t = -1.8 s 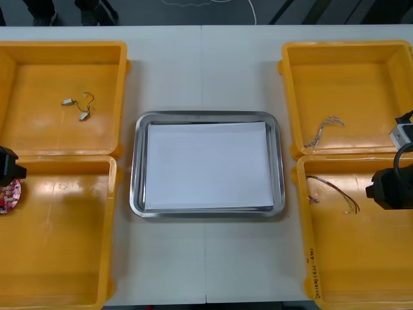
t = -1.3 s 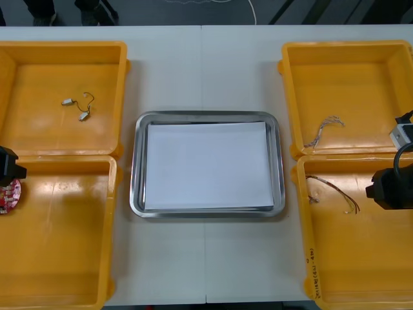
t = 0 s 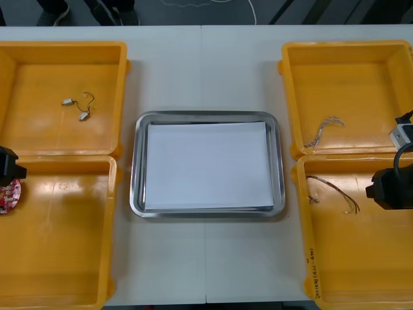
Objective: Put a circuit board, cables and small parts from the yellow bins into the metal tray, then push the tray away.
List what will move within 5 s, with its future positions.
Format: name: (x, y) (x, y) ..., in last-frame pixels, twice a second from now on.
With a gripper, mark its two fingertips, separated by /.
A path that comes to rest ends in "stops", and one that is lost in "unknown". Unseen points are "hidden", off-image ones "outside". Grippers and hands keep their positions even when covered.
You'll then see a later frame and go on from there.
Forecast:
robot's left gripper: (27, 173)/(3, 174) (27, 173)/(3, 174) (27, 173)/(3, 174) (27, 173)/(3, 174) (27, 173)/(3, 174) (26, 184)/(2, 185) (5, 181)/outside outside outside outside outside
robot's right gripper: (364, 194)/(389, 192) (364, 194)/(389, 192) (364, 194)/(389, 192) (364, 194)/(389, 192) (364, 194)/(389, 192) (370, 207)/(394, 204) (371, 208)/(393, 199) (366, 200)/(386, 192) (359, 195)/(378, 187) (351, 199)/(370, 191) (346, 200)/(364, 193)

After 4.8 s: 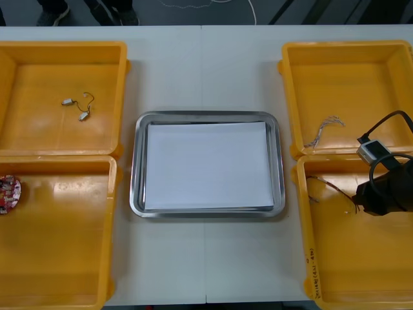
red round circuit board: (4, 194) (4, 194) (4, 194) (3, 194) (3, 194) (1, 196) (1, 196) (4, 199) (13, 214) (28, 222) (35, 226)
red, black and yellow cable: (333, 191) (333, 191) (333, 191) (333, 191) (333, 191) (333, 191) (334, 191) (343, 198) (364, 214) (376, 226) (377, 230)
robot's left gripper: outside outside (10, 214)/outside (12, 213)/outside (13, 212)/outside (9, 210)/(3, 204) (6, 216)/(1, 210) (4, 216)/outside (21, 230)/(12, 226) (40, 237)/(32, 232) (43, 239)/(34, 233)
robot's right gripper: (351, 200)/(369, 192) (343, 204)/(360, 196) (338, 203)/(355, 196) (339, 207)/(355, 199) (335, 209)/(351, 201) (338, 209)/(352, 202) (347, 205)/(347, 205) (358, 216)/(359, 216) (391, 241)/(391, 241) (404, 260)/(404, 260) (396, 257)/outside

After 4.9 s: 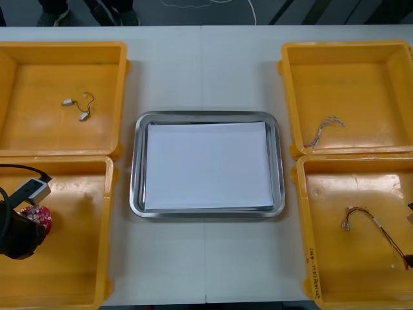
red, black and yellow cable: (377, 230) (377, 230) (377, 230) (377, 230) (377, 230) (377, 230) (376, 230) (376, 230) (369, 234) (363, 228) (351, 214)
robot's left gripper: (43, 238)/(35, 234) (46, 241)/(29, 231) (36, 238)/(18, 229) (13, 235)/outside (12, 236)/(5, 218) (14, 237)/(8, 218) (20, 238)/(13, 219) (23, 245)/(15, 227) (24, 247)/(17, 229) (26, 249)/(18, 231) (30, 250)/(23, 232)
robot's right gripper: (400, 259)/(412, 253) (388, 254)/(406, 243) (384, 243)/(401, 231) (372, 226)/(389, 215) (363, 230)/(381, 221) (360, 230)/(377, 221) (359, 228)/(374, 219) (366, 222)/(366, 222) (360, 229)/(361, 229) (360, 223)/(360, 223) (355, 210)/(355, 210)

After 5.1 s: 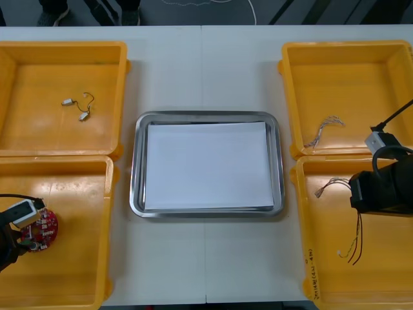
red round circuit board: (39, 230) (34, 227) (28, 228) (24, 210) (22, 179) (52, 159) (88, 152) (116, 152) (148, 161) (157, 173) (160, 180)
red, black and yellow cable: (348, 211) (321, 190) (312, 190) stops
robot's left gripper: (29, 247)/(24, 236) (27, 242)/(26, 241) (20, 247)/(19, 245) (13, 236)/(12, 234) (19, 199)/(17, 197) (56, 177)/(55, 176) (97, 174)/(95, 174) (126, 174)/(124, 174) (157, 183)/(155, 183) (163, 194)/(161, 194) (166, 201)/(164, 201)
robot's right gripper: (349, 205)/(349, 205) (322, 185)/(323, 185) (315, 184)/(316, 184) stops

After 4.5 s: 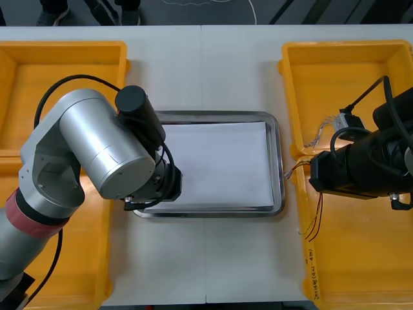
red round circuit board: (157, 173) (160, 180) (163, 186) stops
red, black and yellow cable: (311, 191) (311, 191) (311, 191) (311, 191) (311, 191) (312, 191) (309, 186) (306, 182) (299, 177) (280, 168) (265, 168)
robot's left gripper: (163, 194)/(161, 194) (166, 201)/(164, 201) (169, 205)/(167, 204) (173, 207)/(171, 206) (177, 209)/(167, 208) (186, 202)/(164, 199) (174, 158)/(151, 159) (128, 136)/(105, 139) (81, 114)/(58, 121) (44, 109)/(19, 112) (39, 104)/(14, 108)
robot's right gripper: (314, 186)/(315, 186) (314, 186)/(315, 186) (314, 185)/(315, 186) (315, 185)/(315, 185) (315, 185)/(315, 185) (315, 185)/(316, 185) (315, 185)/(316, 185) (311, 182)/(311, 183) (301, 170)/(302, 170) (275, 163)/(276, 163) (247, 161)/(247, 161)

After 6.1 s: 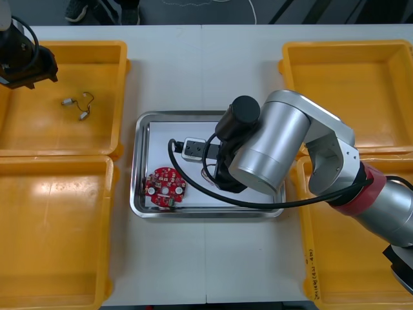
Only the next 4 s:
small silver part with wire: (73, 104) (73, 104) (73, 104) (73, 104) (73, 104) (73, 106) (68, 110) (55, 106) (41, 92)
robot's left gripper: (57, 78)/(37, 84) (81, 88)/(62, 94) (82, 91)/(63, 96) (82, 91)/(63, 96) (81, 93)/(62, 98) (80, 100)/(61, 105) (73, 101)/(70, 102) (69, 96)/(66, 97) (51, 78)/(46, 79)
robot's right gripper: (223, 167)/(223, 167) (216, 178)/(216, 177) (218, 177)/(218, 176) (214, 187)/(217, 167) (221, 186)/(223, 166) (249, 156)/(254, 136) (289, 122)/(300, 103) (319, 97)/(336, 82) (342, 96)/(362, 86)

